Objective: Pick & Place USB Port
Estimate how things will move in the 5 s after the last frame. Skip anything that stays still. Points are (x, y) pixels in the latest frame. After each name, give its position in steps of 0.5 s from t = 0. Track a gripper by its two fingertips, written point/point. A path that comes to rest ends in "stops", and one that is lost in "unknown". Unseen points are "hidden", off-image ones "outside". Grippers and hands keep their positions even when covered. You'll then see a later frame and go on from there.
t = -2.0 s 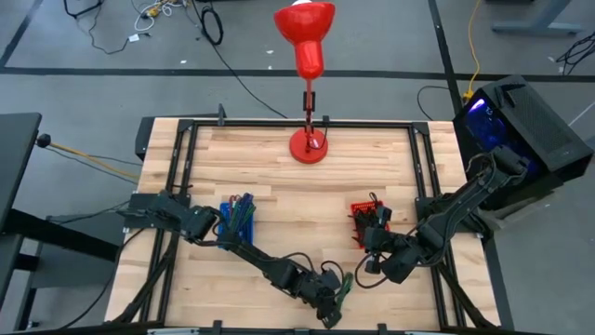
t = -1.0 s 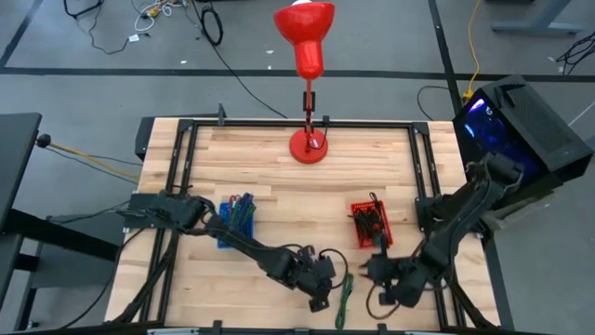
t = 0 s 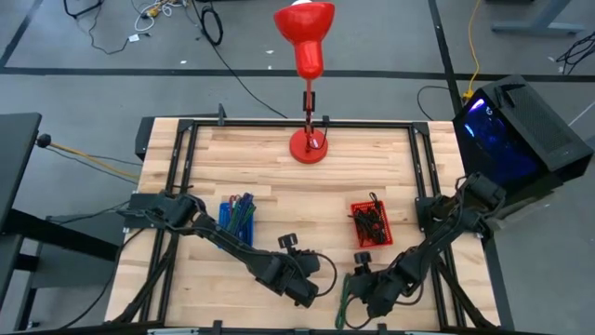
green coiled cable: (343, 301) (338, 301) (336, 289) (338, 253) (342, 218) (351, 216) (356, 218) (336, 211) (285, 201) (242, 217) (239, 220)
robot's left gripper: (308, 258)/(308, 261) (308, 257)/(309, 261) (308, 257)/(309, 260) (312, 241)/(313, 245) (333, 215)/(334, 219) (356, 206)/(356, 211) (359, 207)/(359, 219) (358, 204)/(358, 206) (303, 187)/(304, 189) (253, 207)/(254, 208) (235, 223)/(236, 224)
robot's right gripper: (352, 293)/(349, 281) (349, 291)/(347, 283) (350, 286)/(350, 286) (361, 240)/(361, 240) (360, 218)/(360, 218) (359, 216)/(359, 216) (359, 215)/(359, 215) (359, 215)/(359, 215) (361, 213)/(361, 209) stops

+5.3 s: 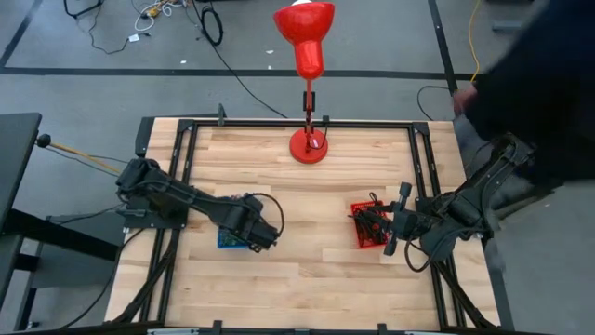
robot's left gripper: (242, 226)/(243, 227) (243, 219)/(244, 220) (238, 222)/(239, 223) (241, 216)/(245, 218) (245, 215)/(251, 219) (241, 223)/(246, 228) (240, 220)/(246, 224) (242, 217)/(247, 221) (248, 214)/(252, 219) (242, 213)/(245, 219) (242, 215)/(244, 219)

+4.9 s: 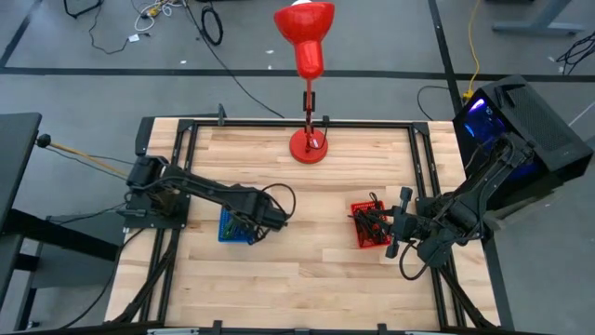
robot's left gripper: (242, 213)/(245, 219) (240, 219)/(240, 220) (242, 215)/(242, 215) (226, 228)/(227, 228) (230, 231)/(230, 231) (230, 231)/(232, 231) (233, 229)/(236, 230) (244, 220)/(247, 222) (264, 200)/(267, 203) (263, 172)/(266, 174) (255, 140)/(259, 141)
robot's right gripper: (366, 215)/(367, 211) (367, 215)/(367, 211) (366, 212)/(368, 208) (367, 211)/(368, 208) (367, 212)/(368, 209) (367, 212)/(368, 209) (367, 212)/(368, 209) (367, 210)/(368, 207) (363, 206)/(364, 203) (343, 201)/(343, 198) (344, 186)/(344, 183)

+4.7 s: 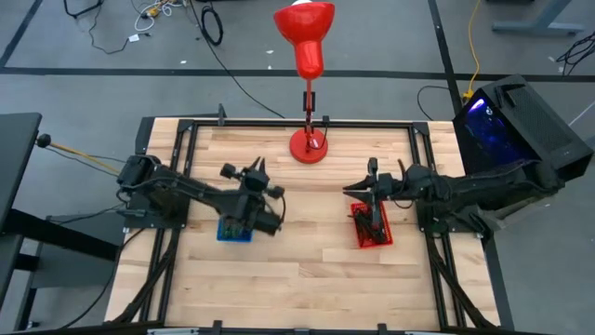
robot's left gripper: (261, 159)/(264, 160) (266, 138)/(267, 138) (330, 155)/(330, 155) (328, 172)/(329, 173) (291, 167)/(291, 168) (253, 180)/(253, 181) (246, 193)/(246, 193) (246, 195)/(246, 196) (246, 195)/(246, 196) (246, 193)/(246, 194) (234, 184)/(234, 184)
robot's right gripper: (343, 193)/(342, 190) (345, 184)/(345, 181) (346, 192)/(346, 190) (350, 180)/(350, 177) (357, 182)/(357, 180) (357, 185)/(357, 182) (358, 192)/(357, 189) (358, 192)/(357, 189) (363, 171)/(363, 168) (388, 156)/(388, 154) (414, 156)/(414, 153)

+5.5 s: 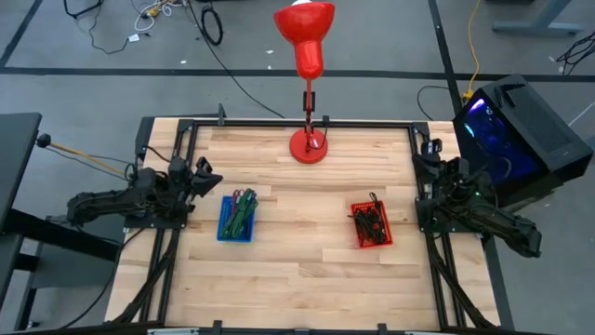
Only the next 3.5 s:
robot's right gripper: (411, 157)/(411, 154) (391, 172)/(390, 169) (379, 187)/(379, 185) stops

